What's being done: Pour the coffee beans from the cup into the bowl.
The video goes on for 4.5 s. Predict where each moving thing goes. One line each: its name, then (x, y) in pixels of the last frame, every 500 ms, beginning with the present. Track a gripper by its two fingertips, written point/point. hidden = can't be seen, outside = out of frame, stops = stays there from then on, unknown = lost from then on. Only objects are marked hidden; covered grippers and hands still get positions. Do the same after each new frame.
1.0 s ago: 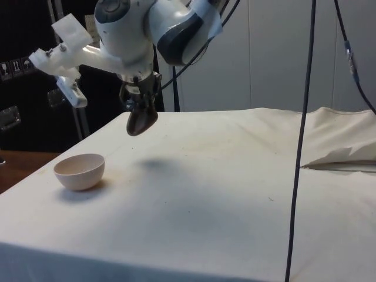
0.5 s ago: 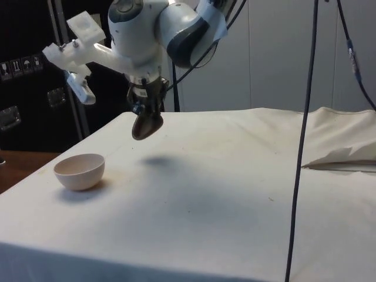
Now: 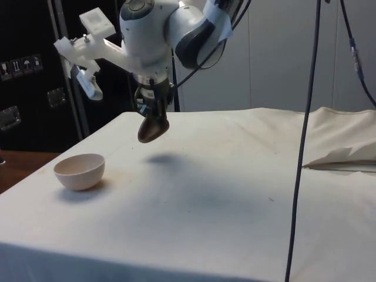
brown cup: (153, 129) (159, 132) (164, 134) (169, 135) (174, 136) (179, 137) (184, 138) (189, 140) (190, 143) (190, 143)
robot gripper: (157, 125)/(161, 123) (164, 128)/(168, 126) (170, 130)/(174, 128) (176, 131)/(180, 129) (182, 131)/(186, 130) (187, 132)/(192, 130) (192, 133)/(196, 131) (196, 135)/(200, 133) (187, 137)/(209, 128) (181, 120)/(206, 113)

